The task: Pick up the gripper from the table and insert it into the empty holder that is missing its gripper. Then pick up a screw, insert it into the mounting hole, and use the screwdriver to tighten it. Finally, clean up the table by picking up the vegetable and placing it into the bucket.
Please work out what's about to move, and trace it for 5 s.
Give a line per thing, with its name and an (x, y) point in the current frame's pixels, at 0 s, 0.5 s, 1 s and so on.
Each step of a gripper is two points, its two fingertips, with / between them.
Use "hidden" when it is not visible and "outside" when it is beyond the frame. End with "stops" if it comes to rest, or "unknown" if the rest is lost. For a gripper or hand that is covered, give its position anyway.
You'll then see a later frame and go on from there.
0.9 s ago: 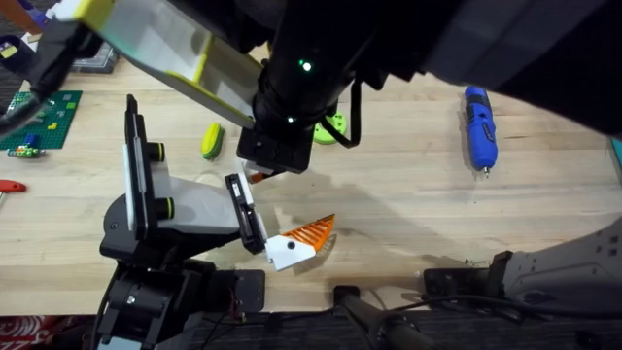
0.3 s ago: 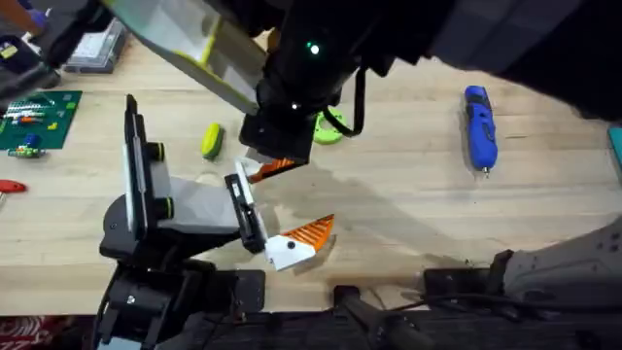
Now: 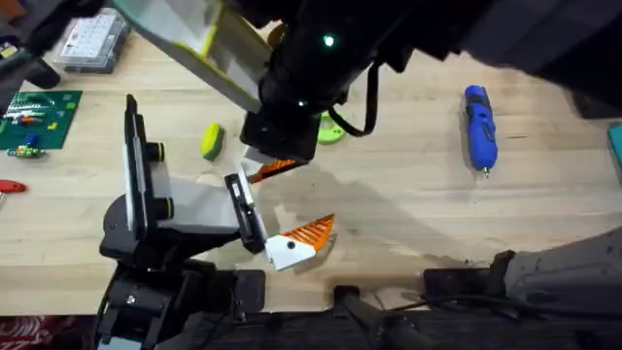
robot's right gripper: (257, 142)/(257, 142) (250, 150)/(250, 150) (252, 153)/(252, 153) (254, 152)/(254, 152) (255, 150)/(255, 150) (256, 151)/(256, 151) (257, 152)/(257, 152) (254, 152)/(254, 152) (254, 152)/(254, 152) (259, 157)/(259, 157) (262, 161)/(262, 161)

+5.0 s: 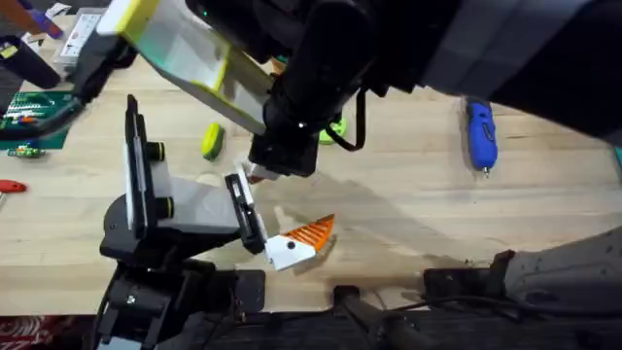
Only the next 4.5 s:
robot's left gripper: (309, 164)/(333, 216) (309, 164)/(333, 216) (309, 164)/(333, 216) (309, 164)/(333, 216) (308, 163)/(332, 214) (308, 163)/(332, 215) (308, 163)/(332, 215) (308, 163)/(332, 215) (308, 163)/(332, 215) (313, 174)/(326, 201)
robot's right gripper: (262, 161)/(262, 161) (263, 161)/(263, 161) (263, 162)/(263, 162) (263, 162)/(263, 162) (262, 183)/(269, 148) (263, 197)/(274, 140) (264, 195)/(275, 137) (272, 171)/(290, 113) (282, 151)/(306, 99) (314, 124)/(348, 86)

